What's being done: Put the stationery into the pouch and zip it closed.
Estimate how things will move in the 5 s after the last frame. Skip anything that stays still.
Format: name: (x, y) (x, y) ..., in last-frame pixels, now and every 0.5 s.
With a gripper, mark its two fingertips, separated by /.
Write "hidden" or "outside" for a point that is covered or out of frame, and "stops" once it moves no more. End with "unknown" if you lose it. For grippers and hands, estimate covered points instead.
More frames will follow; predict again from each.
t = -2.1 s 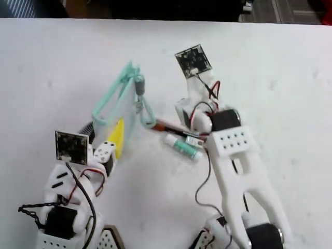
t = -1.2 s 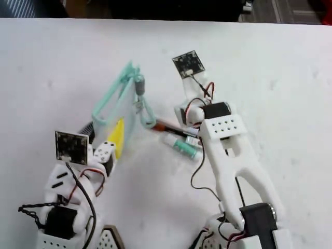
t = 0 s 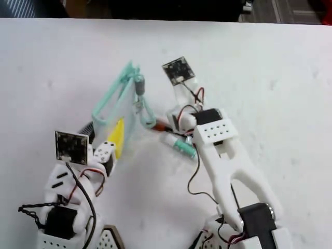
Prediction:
translucent teal zipper pouch: (118, 109) (114, 110) stops
pale pink pen: (185, 130) (185, 130) (184, 129) (184, 128) (184, 125) (184, 124) (184, 123) (184, 123) (184, 123) (185, 122) (189, 119)
left gripper: (109, 115)/(122, 118) (105, 114)/(118, 117) stops
right gripper: (176, 123)/(190, 118) (186, 125)/(199, 119) (179, 133)/(190, 124) (181, 131)/(191, 121) (182, 128)/(190, 120) (182, 126)/(188, 120) (183, 125)/(187, 121) (183, 125)/(187, 121) (183, 125)/(187, 121) (183, 124)/(188, 121) (187, 121)/(192, 118)

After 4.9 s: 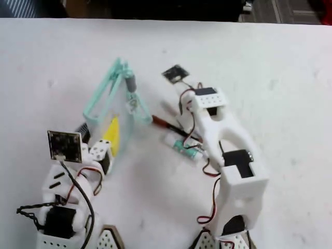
translucent teal zipper pouch: (111, 112) (114, 112) (114, 112) (114, 112) (119, 110) (124, 110) stops
pale pink pen: (186, 121) (200, 112) (203, 109) (191, 86) (147, 74) (115, 78) (115, 72) (118, 80) (121, 88) (122, 100) (123, 114)
left gripper: (102, 114)/(116, 116) (105, 115)/(118, 117) (105, 115)/(118, 117) (105, 115)/(118, 117) (112, 115)/(125, 119) (118, 119)/(130, 124) stops
right gripper: (184, 123)/(189, 119) (197, 113)/(202, 110) (199, 107)/(204, 105) (185, 87)/(193, 83) (142, 77)/(153, 70) (107, 79)/(120, 72) (107, 71)/(120, 67) (110, 79)/(123, 76) (113, 88)/(125, 86) (116, 91)/(131, 85) (118, 91)/(139, 78)

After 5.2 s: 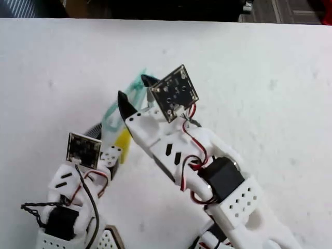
translucent teal zipper pouch: (123, 111) (124, 111) (124, 110) (124, 110) (124, 110) (124, 110) (124, 110) (123, 110) (115, 112) (109, 114) (109, 114)
left gripper: (118, 119)/(130, 125) (118, 119)/(130, 125) (118, 119)/(130, 124) (118, 119)/(130, 124) (118, 119)/(130, 124) (118, 119)/(130, 124) (118, 119)/(130, 124) (116, 118)/(129, 123) (107, 117)/(121, 120) (101, 116)/(115, 118) (101, 116)/(115, 118)
right gripper: (119, 91)/(142, 75) (154, 95)/(177, 86) (189, 99)/(211, 97) (201, 106)/(221, 106) (196, 115)/(214, 114) (193, 120)/(210, 119) (193, 120)/(210, 119) (192, 122)/(209, 120) (186, 128)/(201, 124) (180, 134)/(195, 128) (178, 136)/(192, 128)

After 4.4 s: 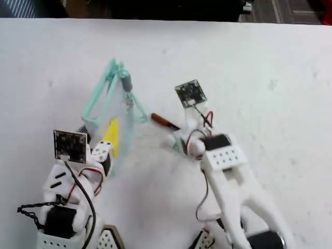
red and black pen: (183, 132) (183, 132) (183, 132) (183, 132) (182, 133) (184, 133) (192, 131) (201, 128) (207, 126) stops
green and white glue stick: (183, 147) (183, 148) (183, 148) (183, 149) (183, 151) (183, 153) (181, 157) stops
right gripper: (181, 134)/(196, 128) (178, 135)/(192, 128) (176, 137)/(189, 128) (174, 139)/(186, 129) (175, 140)/(185, 129) (180, 136)/(188, 127) (188, 129)/(193, 126) (198, 125)/(203, 123) (204, 122)/(209, 121) stops

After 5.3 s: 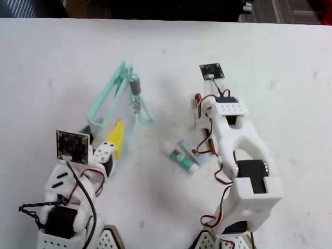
translucent teal zipper pouch: (116, 114) (126, 115) (132, 116) stops
red and black pen: (206, 126) (207, 102) (201, 87) (201, 88) (217, 87) (188, 63) (162, 50) (152, 59) (147, 63) (134, 59) (137, 73)
left gripper: (107, 116)/(122, 119) (120, 120)/(133, 125) (128, 122)/(140, 129) stops
right gripper: (202, 123)/(208, 121) (202, 100)/(209, 97) (195, 87)/(205, 83) (193, 90)/(208, 84) (204, 91)/(223, 86) (178, 66)/(194, 64) (155, 51)/(167, 50) (145, 59)/(157, 59) (140, 64)/(151, 62) (127, 58)/(138, 57) (131, 73)/(142, 72)

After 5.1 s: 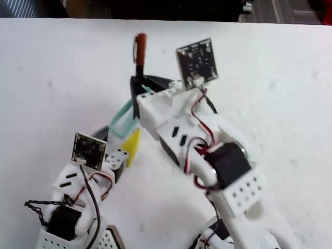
translucent teal zipper pouch: (130, 115) (130, 116) (129, 115) (108, 114) (107, 115) (109, 115) (109, 115) (109, 115) (109, 115) (112, 116) (112, 116)
red and black pen: (139, 77) (125, 116) (124, 128) (104, 116) hidden hidden hidden hidden hidden hidden hidden
left gripper: (127, 122)/(139, 128) (126, 122)/(139, 129) (124, 121)/(137, 128) (98, 116)/(116, 118) (99, 115)/(118, 118) (101, 115)/(120, 119) (101, 116)/(120, 119) (101, 116)/(120, 119) (101, 116)/(120, 119) (104, 116)/(123, 120) (104, 116)/(123, 120)
right gripper: (132, 77)/(143, 76) (118, 106)/(136, 100) (119, 109)/(142, 97) (172, 86)/(200, 84) (186, 119)/(208, 114) (186, 133)/(205, 127) (186, 139)/(203, 132) (186, 143)/(202, 135) stops

